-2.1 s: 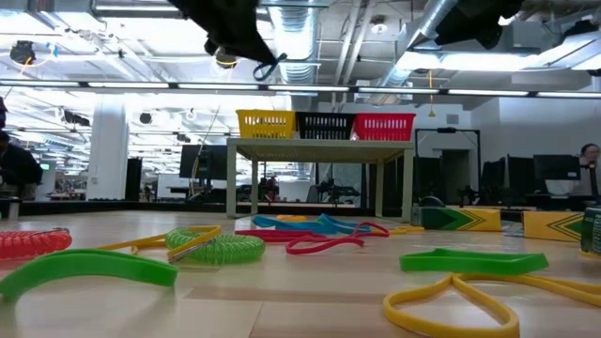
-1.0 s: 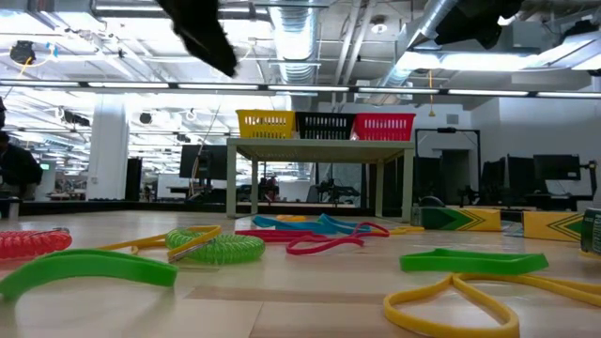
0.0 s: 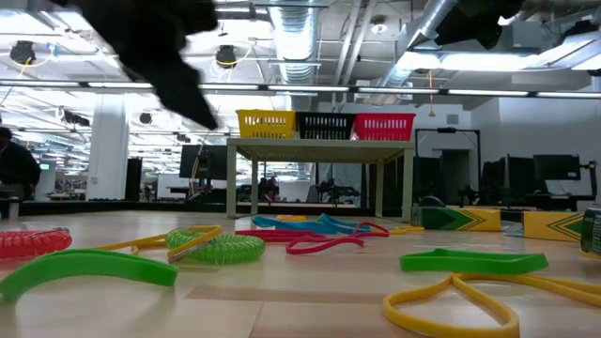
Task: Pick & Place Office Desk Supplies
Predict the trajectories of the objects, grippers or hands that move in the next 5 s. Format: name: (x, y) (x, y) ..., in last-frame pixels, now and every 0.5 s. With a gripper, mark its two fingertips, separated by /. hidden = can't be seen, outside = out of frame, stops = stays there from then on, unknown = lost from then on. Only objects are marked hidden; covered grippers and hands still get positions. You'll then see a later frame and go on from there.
blue rubber band: (277, 223) (277, 223) (278, 223) (280, 196) (281, 128) (283, 74) hidden hidden hidden hidden hidden
robot's left gripper: (217, 126)/(208, 111) (265, 207)/(260, 207) (269, 226)/(266, 229) (278, 210)/(278, 210) (303, 60)/(303, 60) (271, 80)/(271, 80) (260, 93)/(268, 92) (305, 74)/(305, 64) (327, 192)/(326, 192) (291, 210)/(288, 215) (281, 226)/(283, 229)
robot's right gripper: (436, 33)/(435, 42) (436, 33)/(435, 42) (436, 33)/(435, 42) (436, 33)/(435, 42) (436, 33)/(435, 42) (437, 30)/(436, 40) (437, 30)/(436, 39) (437, 29)/(436, 39) (442, 23)/(440, 34) stops

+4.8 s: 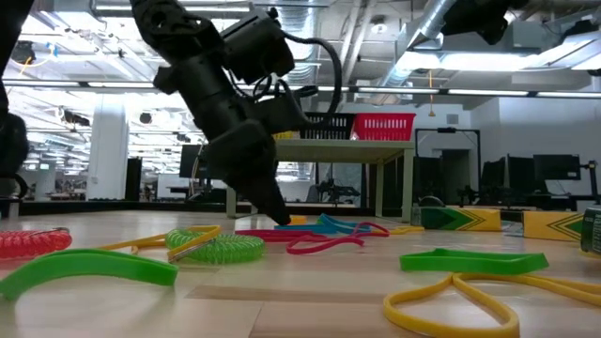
blue rubber band: (305, 227) (301, 221) (301, 157) (289, 80) (267, 101) hidden hidden hidden hidden hidden hidden
red rubber band: (279, 236) (279, 236) (279, 236) (279, 236) (279, 236) (279, 236) (279, 236) (279, 236) (280, 236) (283, 189) (287, 131)
robot's left gripper: (285, 220)/(284, 223) (286, 225)/(287, 226) (302, 126)/(302, 126) (287, 61)/(287, 61) (263, 91)/(266, 92) (284, 74)/(288, 70) (321, 119)/(320, 111) (297, 206)/(288, 207) (283, 235)/(278, 238) (279, 220)/(279, 220) (323, 92)/(323, 92)
robot's right gripper: (444, 21)/(441, 32) (441, 28)/(439, 38) (438, 34)/(436, 44) (438, 34)/(436, 44) (438, 34)/(436, 44) (439, 34)/(436, 43) (439, 34)/(437, 43) (447, 27)/(443, 38) (447, 27)/(443, 37) (447, 27)/(443, 38) (420, 32)/(418, 45)

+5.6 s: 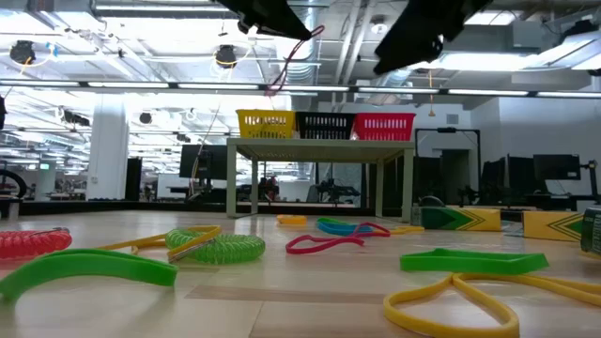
blue rubber band: (344, 228) (344, 228) (344, 228) (344, 228) (344, 228) (344, 228) (346, 227) (346, 225) (323, 137) (292, 61) hidden
robot's left gripper: (308, 37)/(308, 37) (288, 66)/(288, 66) (276, 98)/(283, 99) (303, 83)/(306, 76) (337, 167)/(333, 169) (324, 220)/(320, 228) (324, 226)/(324, 229) (323, 228)/(323, 228) (320, 88)/(320, 88) (286, 55)/(286, 55) (263, 91)/(263, 91)
robot's right gripper: (376, 54)/(375, 70) outside/(396, 26) (412, 5)/(402, 30) (414, 6)/(405, 32) (419, 2)/(408, 29) stops

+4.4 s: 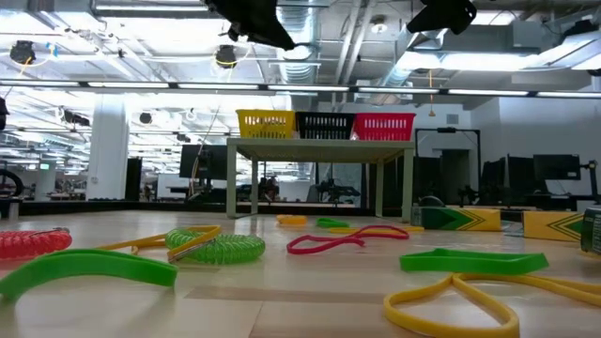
yellow rubber band: (377, 230) (377, 230) (377, 230) (377, 230) (377, 230) (377, 230) (377, 230) (377, 229) (375, 201) (347, 146) (300, 74)
robot's left gripper: (293, 47)/(293, 47) (264, 88)/(264, 88) (260, 95)/(267, 96) (249, 16)/(258, 12) outside (175, 52)/(175, 52) (167, 61)/(167, 61) stops
robot's right gripper: (422, 2)/(409, 29) (421, 2)/(409, 29) (421, 2)/(409, 29) (417, 4)/(406, 30) (387, 30)/(384, 51) (382, 145)/(378, 145) (401, 241)/(388, 231) (403, 240)/(401, 239) (382, 191)/(382, 191) (353, 92)/(353, 92) (305, 12)/(305, 12)

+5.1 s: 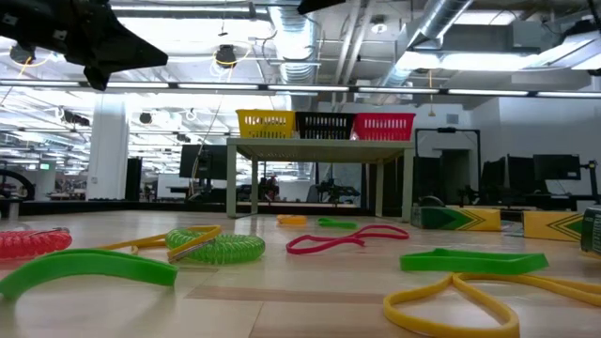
yellow rubber band: (290, 59) (278, 98) hidden hidden hidden hidden hidden hidden hidden hidden hidden
robot's left gripper: (167, 57)/(167, 57) (166, 54)/(166, 54) (165, 52)/(165, 52) (164, 51)/(164, 51) (164, 51)/(164, 51) (166, 42)/(166, 42) (161, 31)/(161, 31) (204, 64)/(204, 64) (298, 98)/(298, 98) (323, 149)/(326, 149) (341, 185)/(354, 188)
robot's right gripper: (298, 14)/(298, 14) (277, 73)/(277, 73) (278, 97)/(278, 97) (274, 97)/(280, 95) outside outside (463, 10)/(463, 11) (471, 31)/(471, 31) (483, 41)/(483, 41) (483, 57)/(483, 57) (483, 70)/(483, 70)

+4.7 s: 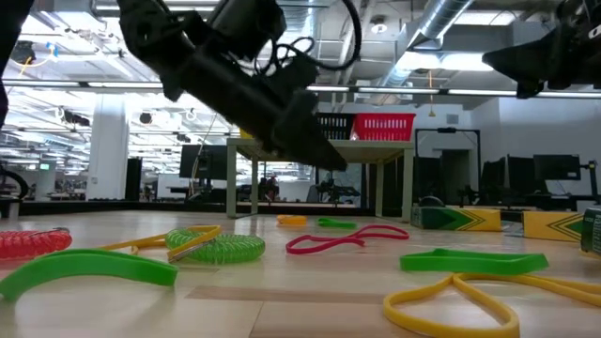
green rubber band: (337, 223) (337, 223) (337, 223) (337, 223) (341, 220) (338, 201) (303, 124) (271, 84) (267, 115) hidden hidden
robot's left gripper: (335, 166)/(344, 166) (345, 188)/(355, 190) (340, 195)/(349, 198) (342, 228)/(351, 233) (340, 234)/(340, 235) (357, 184)/(357, 184) (328, 59)/(328, 59) (278, 61)/(278, 61) (275, 99)/(277, 99) (287, 76)/(293, 69) (263, 44)/(245, 16)
robot's right gripper: (483, 59)/(483, 59) (483, 76)/(482, 76) stops

